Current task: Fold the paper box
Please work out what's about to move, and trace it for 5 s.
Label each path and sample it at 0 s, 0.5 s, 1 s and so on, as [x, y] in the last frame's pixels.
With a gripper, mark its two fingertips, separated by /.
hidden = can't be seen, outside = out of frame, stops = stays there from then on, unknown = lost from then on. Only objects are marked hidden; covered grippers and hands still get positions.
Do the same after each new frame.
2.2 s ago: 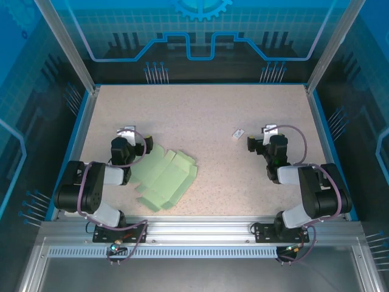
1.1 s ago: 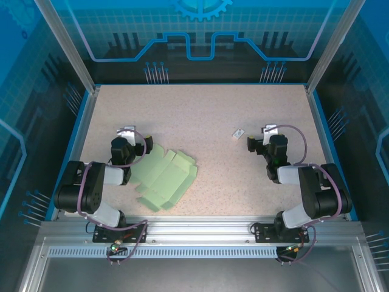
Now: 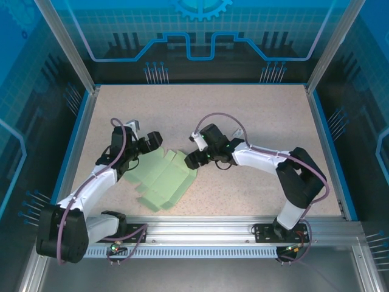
light green paper box blank: [161, 174] [161, 174] [167, 164] [175, 159] [181, 161] [183, 161] [185, 160] [187, 157] [190, 152] stops
robot's left gripper: [142, 143]/[159, 136] [143, 144]/[160, 138] [146, 138]/[161, 134] [170, 116]/[185, 127] [189, 126]/[195, 147] [194, 131]/[196, 143] [196, 135]/[196, 137] [186, 131]/[186, 132] stops
robot's right gripper: [188, 161]/[200, 153] [190, 174]/[197, 171] [196, 165]/[196, 165] [208, 141]/[208, 141] [211, 145]/[211, 144] [211, 144]/[211, 144] [212, 142]/[213, 141] [217, 144]/[224, 134] [214, 143]/[220, 132] [217, 138]/[224, 127] [216, 136]/[217, 134]

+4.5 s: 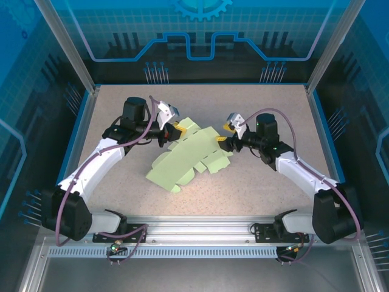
light green paper box blank: [190, 154] [190, 152] [191, 150] [195, 148] [197, 149] [196, 145] stops
robot's left gripper: [186, 130]/[186, 131] [186, 130]/[186, 130] [185, 128]/[186, 128] [185, 122]/[185, 122] [187, 124]/[187, 124] [186, 123]/[186, 123] [187, 124]/[187, 124] [187, 124]/[187, 124] [186, 124]/[186, 124] stops
robot's right gripper: [217, 138]/[224, 128] [216, 136]/[217, 134] [216, 136]/[217, 135] [221, 132]/[221, 131] [222, 136]/[223, 133] [226, 134]/[229, 128] [225, 132]/[232, 121] [224, 130]/[226, 126] [223, 128]/[225, 124] [222, 129]/[224, 124] [223, 128]/[223, 127]

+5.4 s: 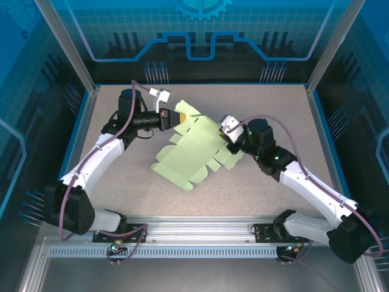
light green paper box blank: [196, 147] [194, 150] [198, 152] [199, 153] [200, 153] [201, 155] [200, 155] [196, 156] [196, 156] [198, 155] [200, 155]
robot's left gripper: [184, 116]/[184, 117] [183, 120]/[184, 120] [181, 119]/[184, 119] [165, 120]/[173, 120] [193, 150]/[200, 152] [203, 157]/[208, 159] [205, 157]/[207, 158] [204, 157]/[206, 157] [204, 156]/[205, 157] [202, 156]/[205, 156] [195, 153]/[201, 154]
robot's right gripper: [222, 130]/[222, 130] [219, 134]/[220, 134] [223, 141]/[224, 141] [224, 143]/[224, 143] [223, 136]/[224, 136] [224, 139]/[225, 139] [223, 139]/[223, 139] [212, 143]/[212, 143] [209, 145]/[209, 145] [216, 137]/[216, 137] [219, 137]/[220, 136]

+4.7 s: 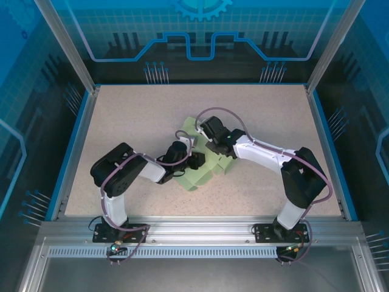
robot's left gripper: [201, 156]/[204, 156] [188, 146]/[195, 146] [177, 142]/[186, 144] [178, 138]/[189, 143] [178, 141]/[189, 146] [184, 144]/[192, 147] [191, 149]/[198, 152] [184, 140]/[193, 144] [186, 123]/[194, 127] [191, 128]/[197, 131] [192, 132]/[199, 135]

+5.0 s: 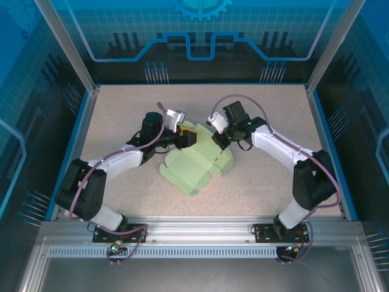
light green paper box blank: [196, 158] [200, 162] [204, 160] [204, 160] [206, 160] [207, 162] [207, 163] [207, 163] [207, 162] stops
robot's left gripper: [192, 132]/[199, 135] [159, 129]/[170, 130] [152, 139]/[162, 136] [165, 139]/[174, 138] [176, 140]/[184, 140] [180, 145]/[187, 145] [181, 144]/[189, 146] [185, 144]/[192, 146] [186, 145]/[193, 147] stops

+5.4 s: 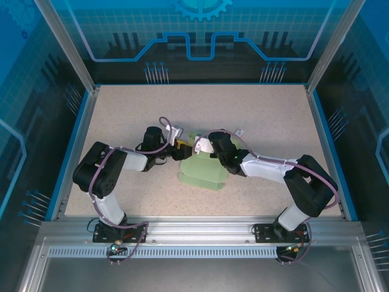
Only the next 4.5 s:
robot's left gripper: [188, 145]/[194, 149] [188, 145]/[194, 149] [181, 143]/[190, 148] [170, 141]/[179, 142] [181, 144]/[189, 146] [185, 144]/[192, 147] [187, 142]/[196, 146] [186, 141]/[197, 146] [187, 140]/[198, 146] [186, 138]/[195, 143]

